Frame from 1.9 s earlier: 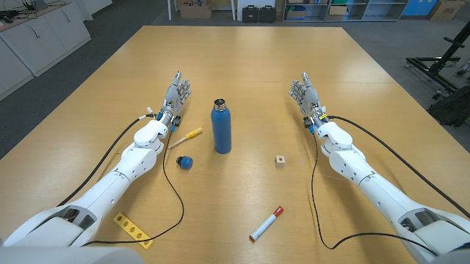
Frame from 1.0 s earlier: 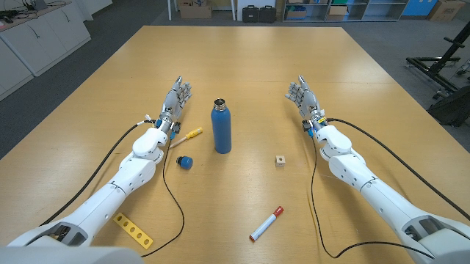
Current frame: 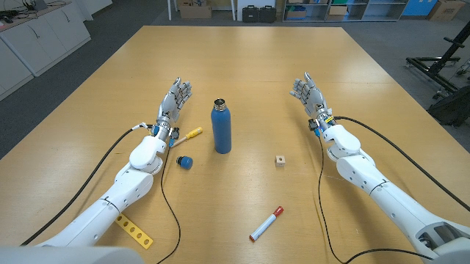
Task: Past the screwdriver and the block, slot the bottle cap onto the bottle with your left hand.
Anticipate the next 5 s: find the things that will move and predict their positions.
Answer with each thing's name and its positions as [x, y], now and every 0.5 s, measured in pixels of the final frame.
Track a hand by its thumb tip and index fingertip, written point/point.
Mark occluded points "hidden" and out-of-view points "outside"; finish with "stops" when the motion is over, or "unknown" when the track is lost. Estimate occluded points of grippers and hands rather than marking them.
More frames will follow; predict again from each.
left robot hand: [178, 78]/[188, 82] [178, 82]/[188, 85] [178, 86]/[187, 88] [178, 91]/[187, 92] [177, 96]/[186, 96] [175, 102]/[184, 103] [173, 109]/[182, 109] [170, 115]/[181, 114] [166, 122]/[177, 120] [160, 127]/[171, 123] [164, 132]/[168, 125]
right robot hand: [305, 72]/[297, 79] [305, 72]/[296, 79] [304, 72]/[295, 79] [303, 72]/[294, 79] [300, 72]/[292, 79] [299, 72]/[291, 79] [298, 73]/[290, 80] stops

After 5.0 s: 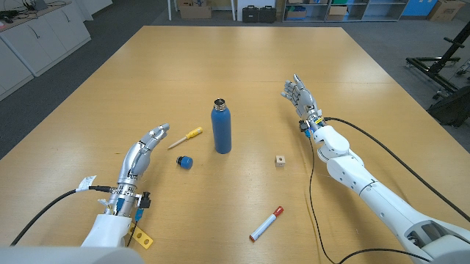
left robot hand: [164, 132]/[168, 125] [166, 133]/[166, 125] [173, 135]/[168, 125] [179, 136]/[172, 125] [182, 139]/[175, 127] [179, 147]/[176, 129] [176, 149]/[177, 132] [173, 152]/[178, 135] [171, 155]/[179, 137] [171, 157]/[180, 139] [171, 162]/[182, 142]

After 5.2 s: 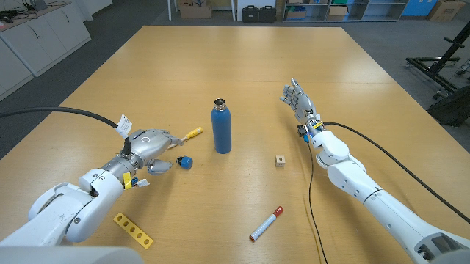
left robot hand: [173, 164]/[183, 144] [175, 166]/[186, 144] [178, 166]/[189, 146] [179, 168]/[191, 148] [181, 170]/[193, 149] [182, 171]/[194, 151] [183, 171]/[195, 152] [185, 171]/[195, 152] [186, 171]/[196, 154] stops

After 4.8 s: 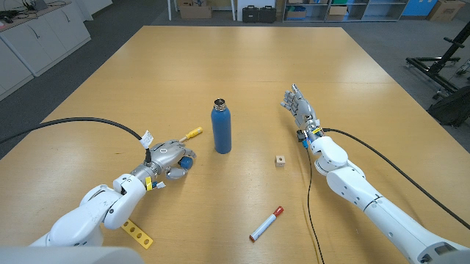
blue bottle cap: [184, 162] [184, 162] [185, 162] [185, 160] [184, 157] [183, 155] [183, 148] [182, 139] [181, 129] [181, 120] [184, 112]
left robot hand: [187, 172]/[195, 156] [186, 171]/[194, 157] [185, 170]/[193, 157] [184, 169]/[192, 156] [183, 166]/[191, 153] [182, 163]/[191, 150] [183, 156]/[190, 143] [184, 147]/[189, 133] [185, 138]/[189, 122] [184, 126]/[187, 111] [188, 120]/[187, 103]

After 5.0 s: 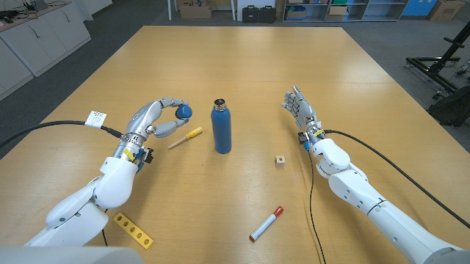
blue bottle cap: [184, 112] [189, 106] [190, 100] [191, 95] [191, 91] [194, 88] [201, 88] [208, 89] [214, 90] [218, 93] [218, 94]
left robot hand: [188, 120]/[187, 103] [192, 114]/[192, 98] [195, 107]/[193, 91] [196, 102]/[193, 85] [196, 97]/[194, 81] [198, 94]/[197, 78] [204, 93]/[204, 78] [210, 92]/[212, 78] [215, 93]/[218, 80] [219, 96]/[222, 83] [220, 97]/[222, 84]

